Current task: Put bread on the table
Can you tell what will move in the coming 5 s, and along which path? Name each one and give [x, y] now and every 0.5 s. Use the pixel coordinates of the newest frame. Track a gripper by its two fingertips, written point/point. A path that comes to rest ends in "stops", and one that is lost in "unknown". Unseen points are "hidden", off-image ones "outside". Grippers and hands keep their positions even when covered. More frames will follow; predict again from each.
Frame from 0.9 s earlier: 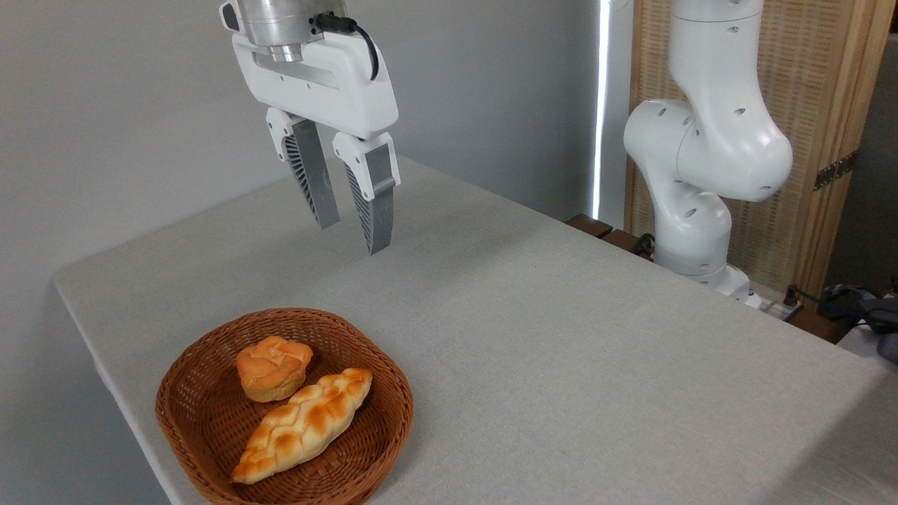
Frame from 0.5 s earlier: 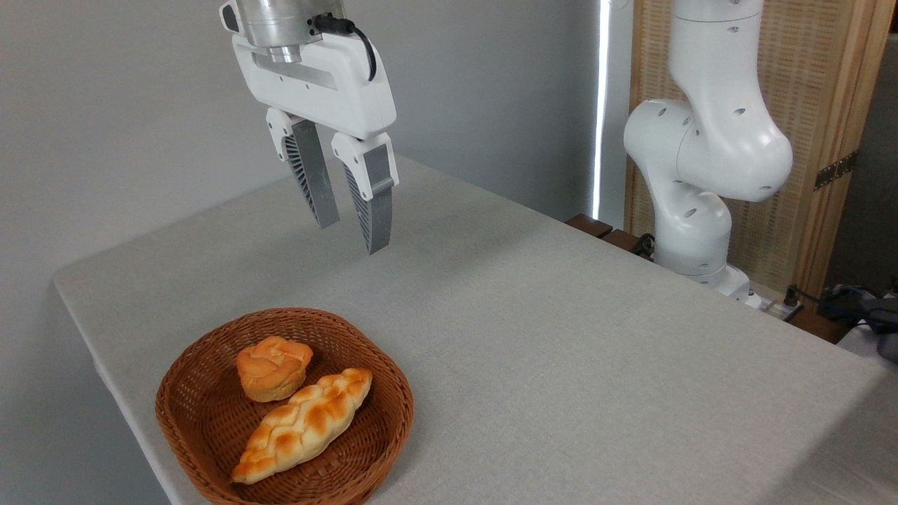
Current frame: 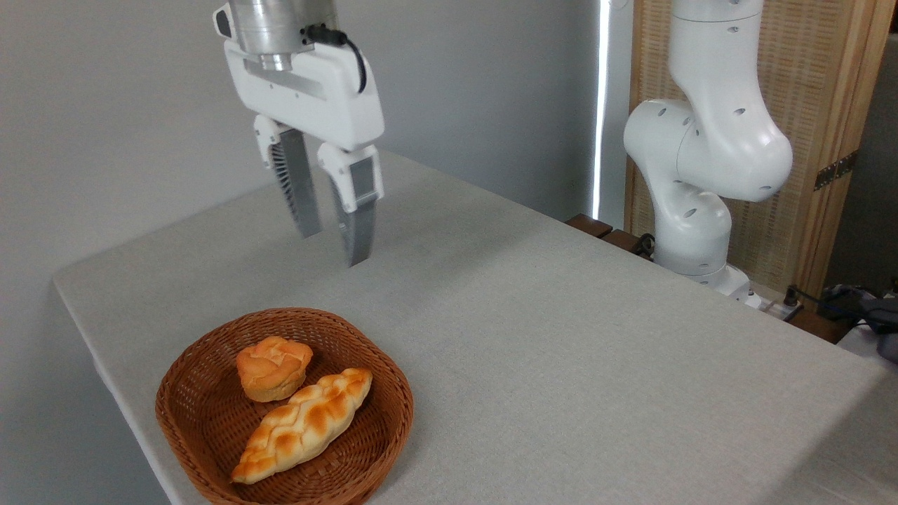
small round bread bun: [274, 369] [274, 369] [274, 369] [274, 369] [274, 369] [274, 369] [273, 368] [271, 364] [291, 338] [366, 292] [411, 297]
robot gripper: [312, 234]/[358, 264] [247, 278]/[281, 316] [256, 305]/[282, 344] [261, 328]/[280, 366] [263, 343]/[278, 377] [266, 348]/[276, 373] [267, 350]/[271, 365] [260, 340]/[260, 346] [276, 312]/[278, 315] [347, 270]/[350, 274] [376, 268]/[380, 274]

